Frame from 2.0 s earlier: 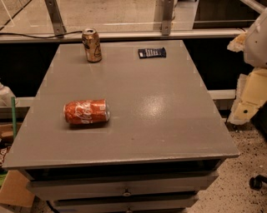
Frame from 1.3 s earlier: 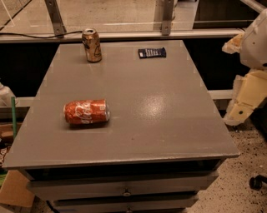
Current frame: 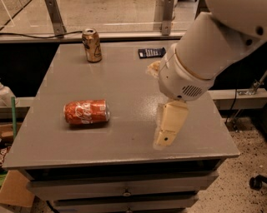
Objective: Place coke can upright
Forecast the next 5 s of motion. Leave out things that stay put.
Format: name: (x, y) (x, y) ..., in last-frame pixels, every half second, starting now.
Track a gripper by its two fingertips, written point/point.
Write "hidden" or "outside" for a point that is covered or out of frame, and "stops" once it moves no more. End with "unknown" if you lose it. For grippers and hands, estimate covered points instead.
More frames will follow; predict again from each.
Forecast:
red Coca-Cola can: (87, 112) (87, 112) (87, 112) (87, 112) (87, 112) (87, 112) (87, 112) (85, 111) (83, 110) (80, 98) (83, 84)
robot gripper: (159, 147)/(147, 71) (136, 144)/(128, 72) (106, 132)/(101, 67) (84, 131)/(84, 71) (72, 133)/(71, 78) (79, 133)/(78, 82) (88, 131)/(87, 85) (88, 126)/(88, 100) (87, 125)/(87, 102) (82, 115)/(85, 90) (83, 100)/(88, 76)

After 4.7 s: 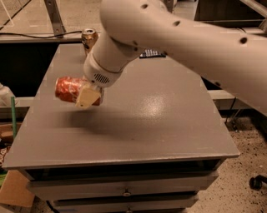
red Coca-Cola can: (79, 91) (85, 81) (87, 78) (92, 78) (107, 80) (122, 84) (130, 90) (133, 95) (133, 98) (133, 98) (137, 97)
robot gripper: (81, 107)/(84, 82) (84, 97)/(90, 72) (84, 94)/(92, 69) (88, 94)/(96, 70) (100, 94)/(109, 73) (113, 96)/(122, 77) (120, 101)/(130, 83) (123, 106)/(134, 87) (123, 109)/(134, 89) (122, 109)/(134, 89) (125, 118)/(143, 87)

